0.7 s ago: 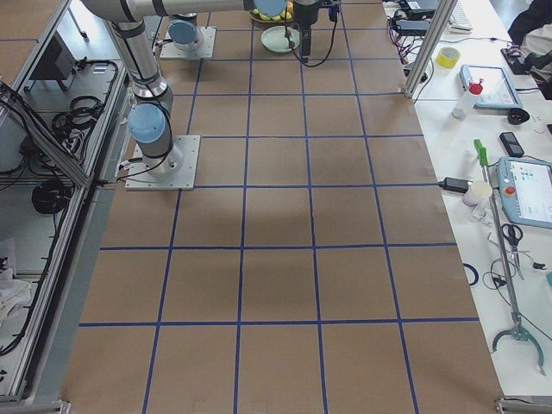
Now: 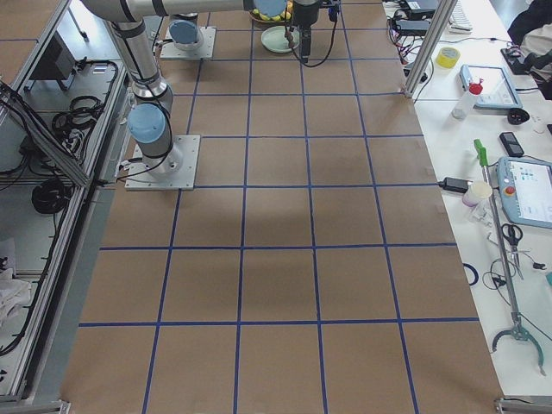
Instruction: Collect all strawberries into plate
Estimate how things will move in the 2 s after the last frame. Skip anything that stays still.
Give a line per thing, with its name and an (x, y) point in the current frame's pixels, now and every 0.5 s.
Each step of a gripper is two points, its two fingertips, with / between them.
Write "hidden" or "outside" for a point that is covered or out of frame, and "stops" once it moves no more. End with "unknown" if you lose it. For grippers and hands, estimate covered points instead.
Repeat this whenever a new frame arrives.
robot's left gripper: (288, 24)/(289, 31) (302, 5)/(303, 15) outside outside outside

